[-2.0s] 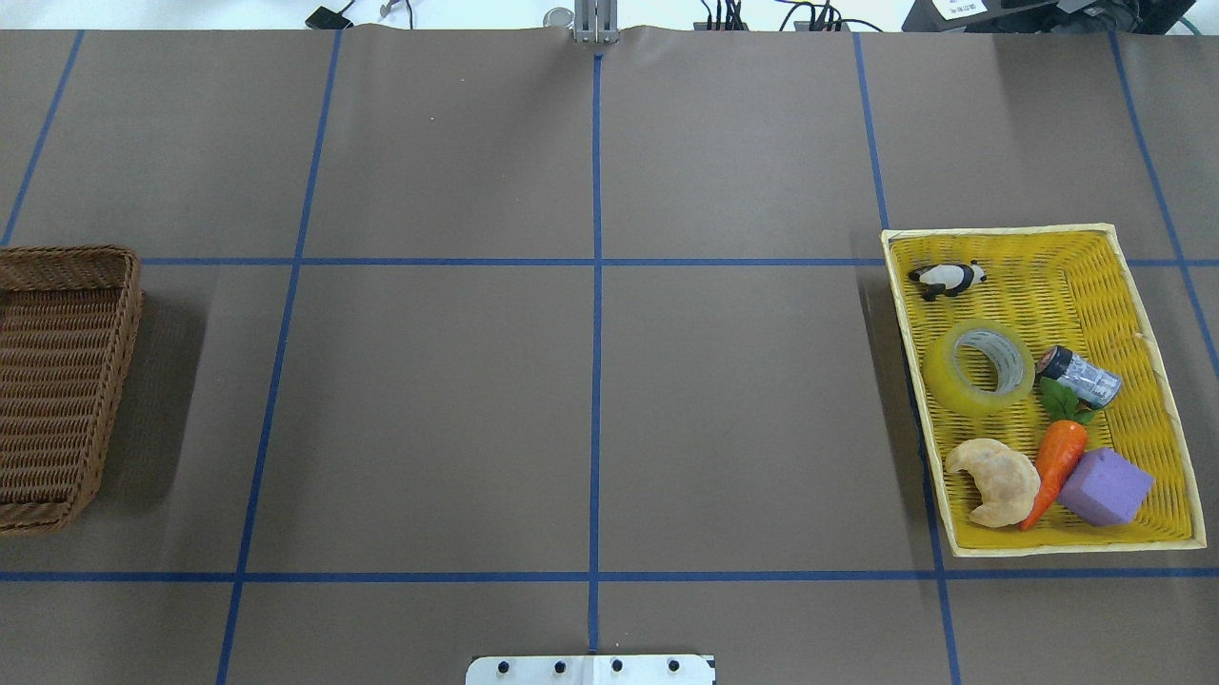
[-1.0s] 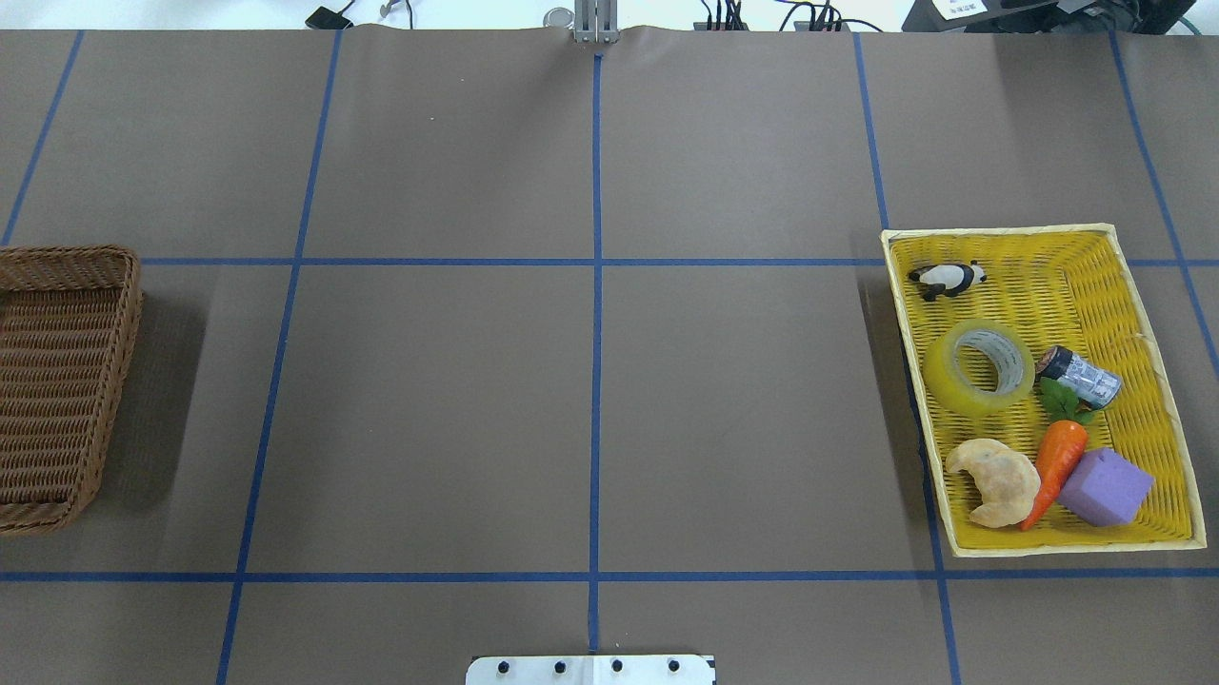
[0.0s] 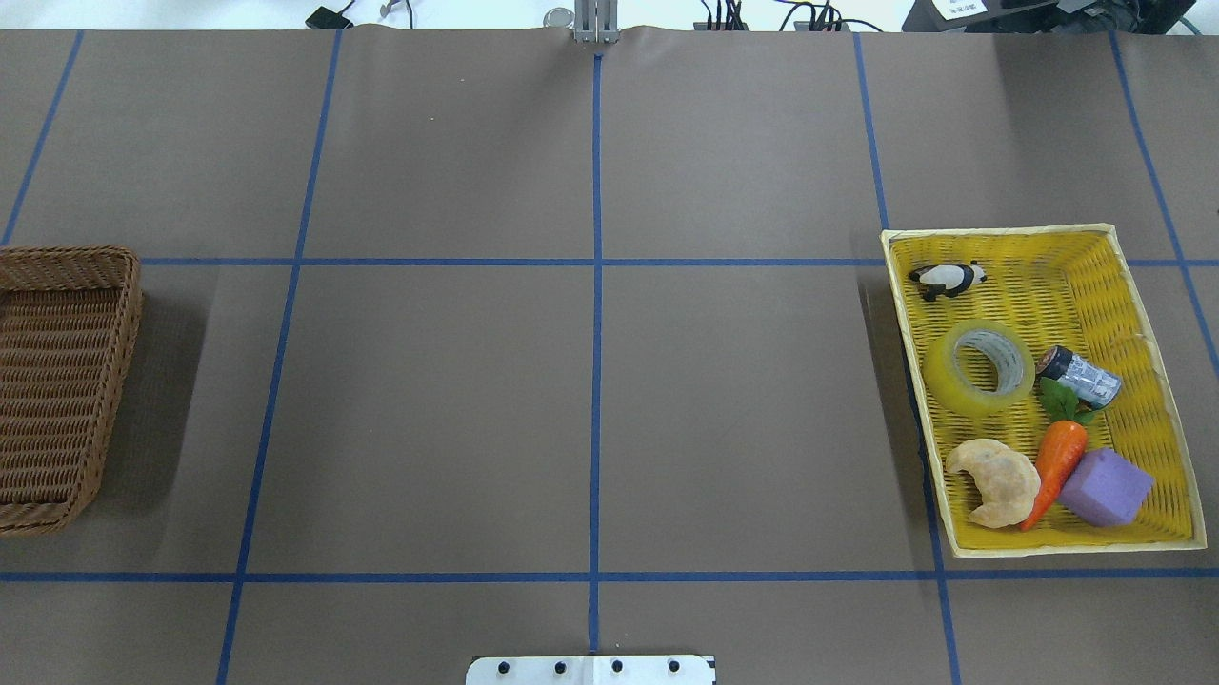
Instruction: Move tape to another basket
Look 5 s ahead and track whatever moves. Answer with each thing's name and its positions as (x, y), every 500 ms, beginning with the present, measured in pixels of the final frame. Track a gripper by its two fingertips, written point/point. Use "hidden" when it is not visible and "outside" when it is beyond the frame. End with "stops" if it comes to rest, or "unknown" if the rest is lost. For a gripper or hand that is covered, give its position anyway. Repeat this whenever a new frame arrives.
yellow tape roll: (979, 367) (979, 367) (979, 367) (979, 367) (976, 369) (993, 339) (992, 264) (886, 216) (776, 227) (672, 247) (606, 261)
robot's left gripper: outside outside outside outside outside outside outside outside outside outside/(22, 162) (116, 132)/(176, 160)
robot's right gripper: (1217, 220)/outside (1063, 267)/(1117, 229) (996, 329)/(1045, 289) (978, 358)/(1023, 318) (986, 353)/(1002, 337) (1007, 321)/(1017, 311) (1010, 246)/(1020, 236) (918, 197)/(931, 189) (791, 211)/(805, 204) (697, 233)/(711, 224) (632, 245)/(647, 235)

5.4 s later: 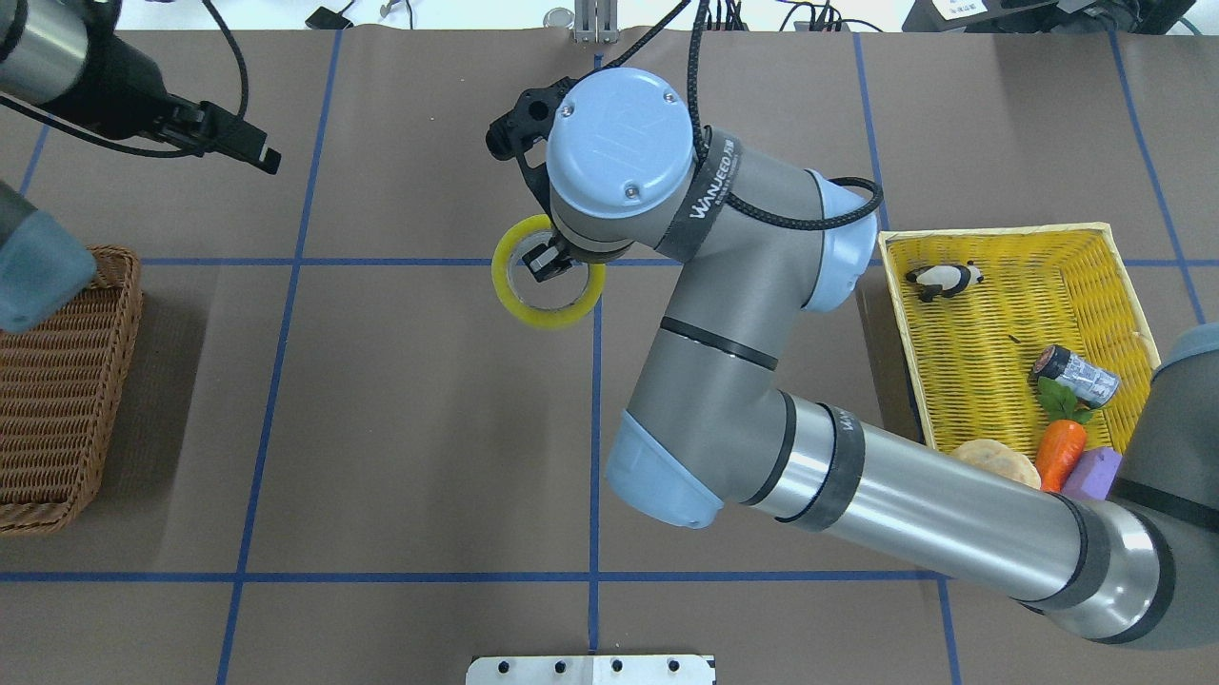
yellow tape roll: (549, 272) (495, 290) (453, 280) (473, 275) (455, 263) (448, 262) (440, 268) (433, 280) (425, 280) (423, 286) (414, 288)
robot's left gripper: (208, 150)/(274, 165) (295, 179)/(363, 193) (321, 188)/(388, 199) (340, 208)/(400, 215) (354, 228)/(407, 233) (360, 239)/(411, 246) (364, 242)/(413, 249) (370, 244)/(417, 250) (387, 248)/(419, 253) stops
robot's right gripper: (579, 255)/(595, 244) (526, 274)/(542, 264) (490, 268)/(509, 259) (507, 265)/(525, 258) (491, 253)/(509, 246) (484, 250)/(502, 243) (475, 255)/(493, 248) (468, 267)/(485, 260) (460, 266)/(479, 258) (444, 271)/(510, 247) (473, 287)/(550, 258)

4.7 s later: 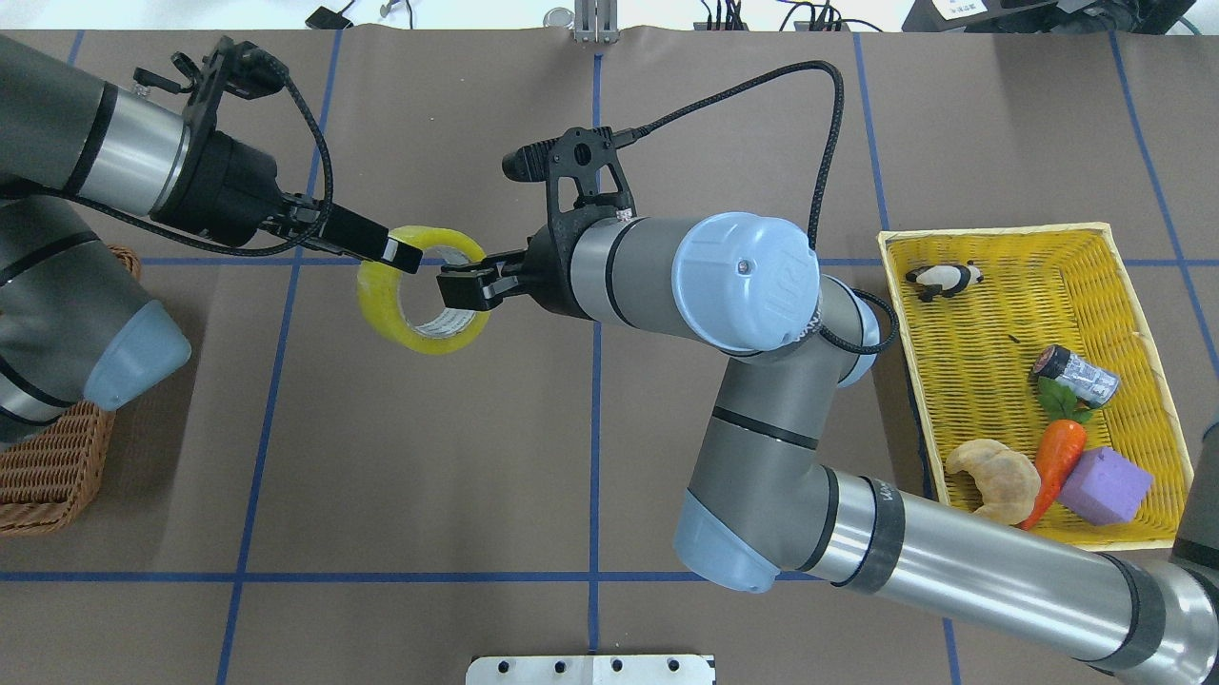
yellow tape roll: (423, 289) (408, 288) (303, 266) (145, 300) (26, 332) (20, 357) (40, 338) (49, 326) (38, 355) (37, 355) (42, 344)
robot's left gripper: (392, 256)/(418, 261) (377, 257)/(403, 260) (268, 248)/(293, 243) (72, 269)/(94, 255) outside outside outside outside outside outside outside
robot's right gripper: (448, 276)/(525, 249) (498, 277)/(573, 251) (623, 196)/(693, 182) (747, 137)/(817, 130) (812, 109)/(884, 100) (842, 99)/(912, 88) (848, 99)/(918, 88) (859, 92)/(930, 82) (955, 79)/(1028, 60) (1162, 95)/outside outside

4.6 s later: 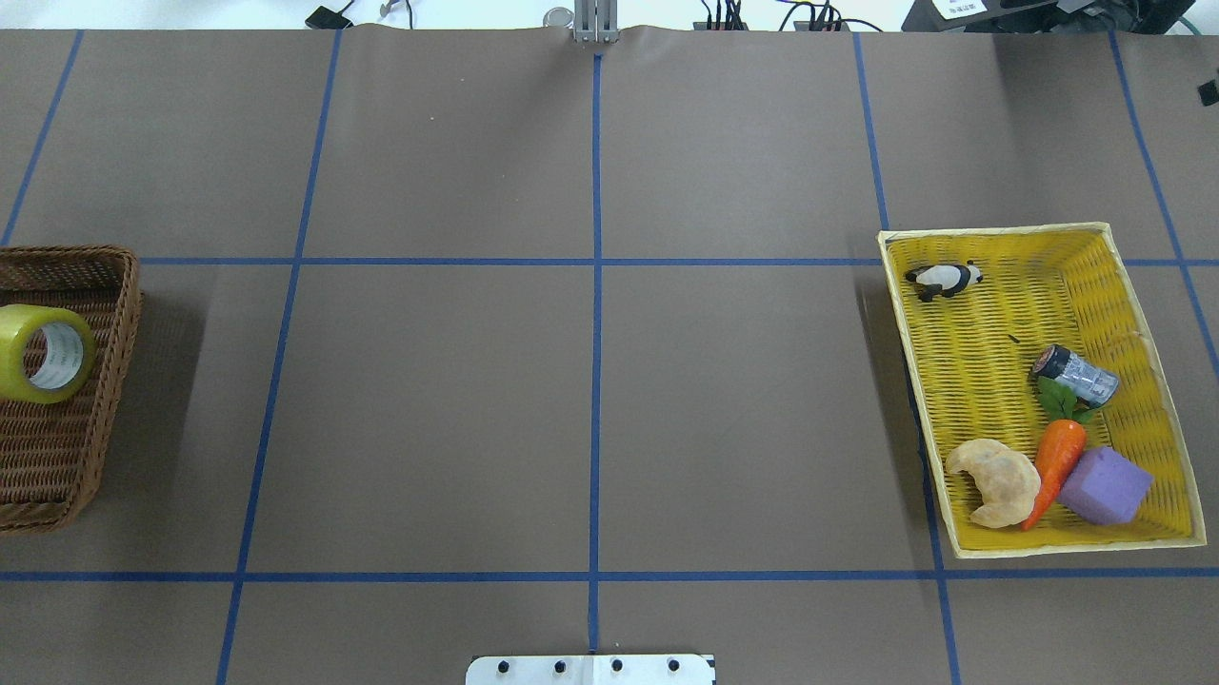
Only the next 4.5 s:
robot's right gripper: (1198, 99)/outside outside outside outside outside outside stops

